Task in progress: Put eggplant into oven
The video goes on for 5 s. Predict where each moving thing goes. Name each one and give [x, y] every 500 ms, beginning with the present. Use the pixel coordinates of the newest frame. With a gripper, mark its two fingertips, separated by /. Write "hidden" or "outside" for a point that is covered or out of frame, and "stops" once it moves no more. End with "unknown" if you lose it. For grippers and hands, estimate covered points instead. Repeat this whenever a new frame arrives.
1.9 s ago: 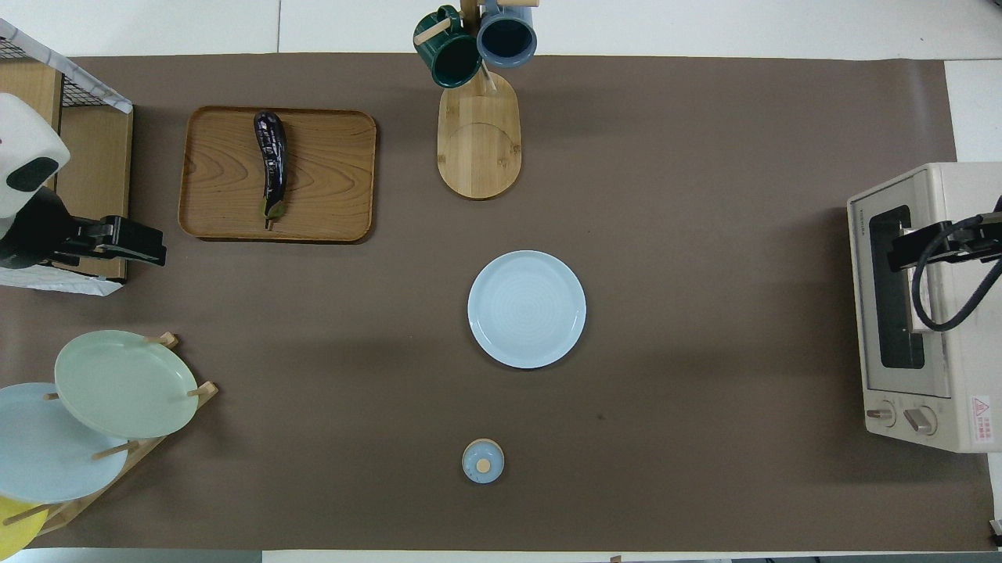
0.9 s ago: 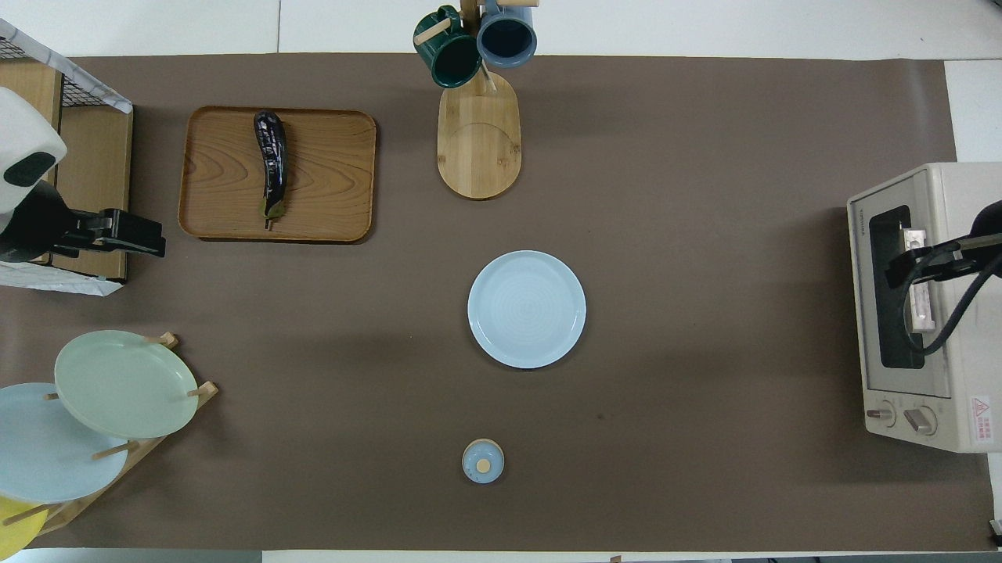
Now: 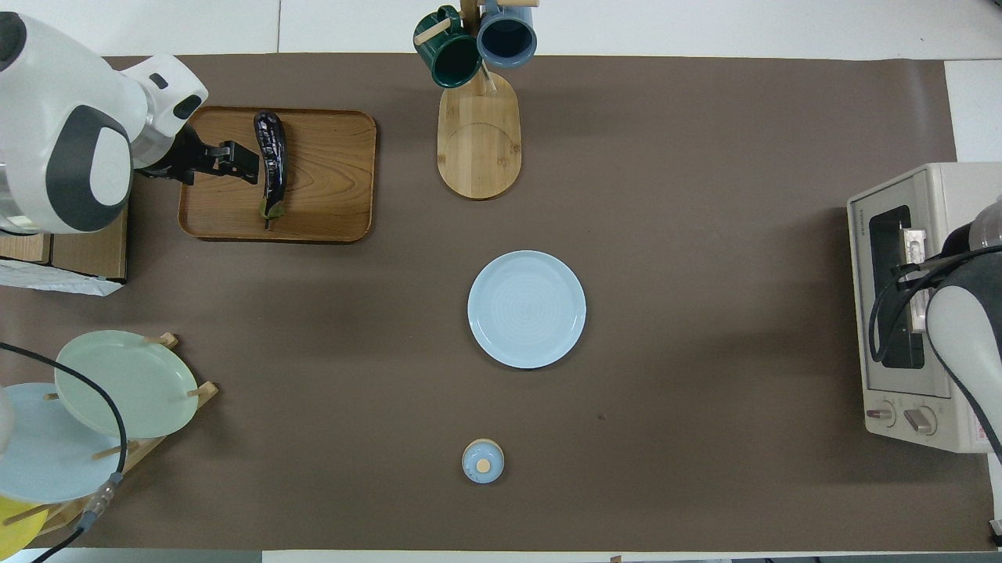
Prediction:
dark purple eggplant: [272, 166] [272, 166] [272, 166] [273, 166] [274, 164] [262, 160] [306, 197] [474, 282] [519, 314] stops
oven door with glass window: [899, 285] [899, 285] [883, 285] [841, 288] [818, 293] stops
robot's left gripper: [252, 172]/[193, 173] [283, 146]/[230, 146] [298, 148]/[246, 146] [304, 158]/[255, 154] [288, 159]/[269, 157] [272, 155]/[252, 154] [333, 191]/[308, 193] [484, 251]/[461, 255] [535, 303]/[514, 305] [533, 302]/[512, 304] [529, 286]/[473, 292]
robot's right gripper: [914, 281]/[914, 282] [922, 289]/[921, 289] [893, 289]/[892, 289] [810, 291]/[809, 291] [760, 290]/[760, 290] [748, 291]/[748, 291] [713, 287]/[712, 287] [719, 274]/[701, 273] [728, 274]/[694, 273] stops

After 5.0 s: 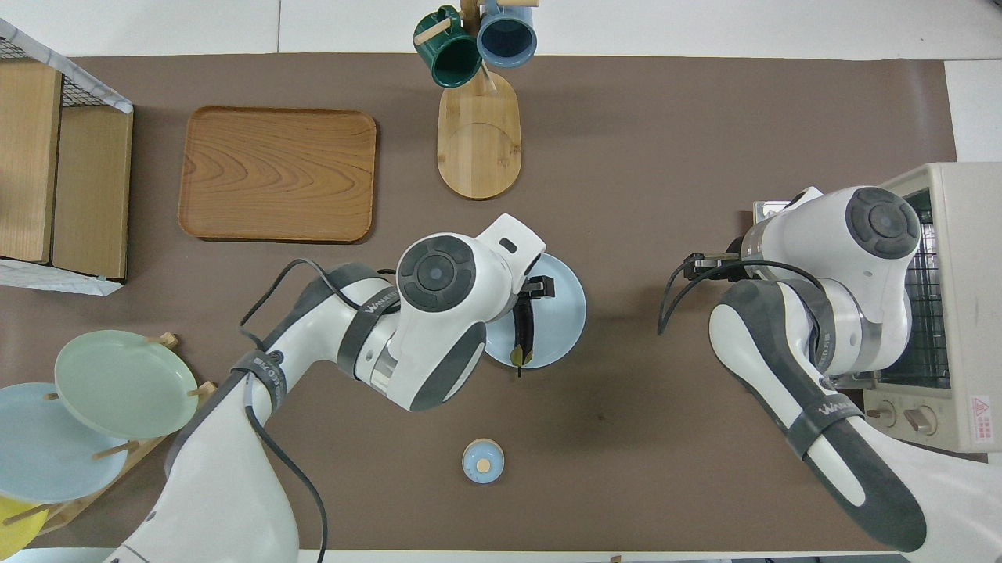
dark purple eggplant: [518, 310] [518, 310] [518, 310] [518, 310] [520, 313] [581, 298] hidden hidden hidden hidden hidden
light blue plate: [528, 308] [528, 308] [528, 308] [528, 308] [530, 312] [575, 297] hidden [869, 266] [880, 271] [883, 278] hidden
robot's left gripper: [533, 289]/[480, 295] [368, 229]/[303, 235] [220, 225]/[146, 228] [190, 276]/[109, 276] [194, 251]/[114, 251] [205, 251]/[126, 251] [209, 252]/[131, 252] [206, 252]/[127, 251] [195, 250]/[116, 251] stops
robot's right gripper: [729, 274]/[692, 273] [675, 266]/[615, 270] [509, 293]/[448, 291] [490, 308]/[447, 307] [484, 316]/[466, 316] [511, 302]/[509, 303] [696, 256]/[694, 257] [803, 284]/[801, 284] [834, 290]/[833, 290] [834, 300]/[830, 301] [832, 280]/[800, 290]

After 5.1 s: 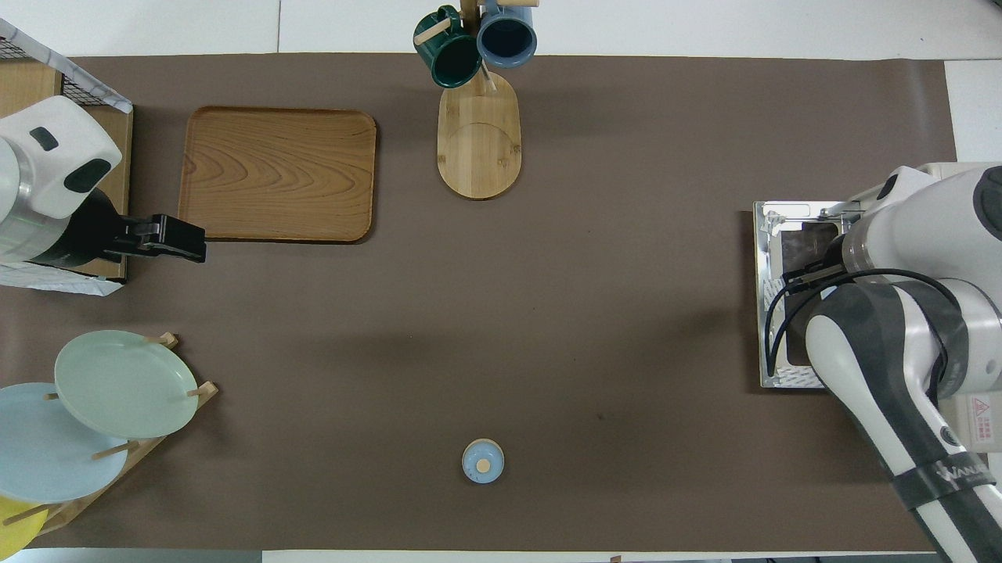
light blue plate: hidden [889, 286] [889, 286] [889, 286] [889, 286] hidden hidden hidden [939, 286] stops
oven door with glass window: [813, 294] [813, 294] [813, 294] [813, 294] [813, 294] [838, 290] [876, 285] [899, 285] stops
robot's right gripper: [821, 273]/[789, 282] [744, 283]/[744, 283] [736, 294]/[735, 294] [743, 296]/[743, 296] [748, 297]/[748, 297] [776, 284]/[776, 284] [878, 263]/[878, 263] [922, 270]/[922, 270] [917, 267]/[903, 271] [972, 264]/[891, 279] [989, 264]/[905, 276]

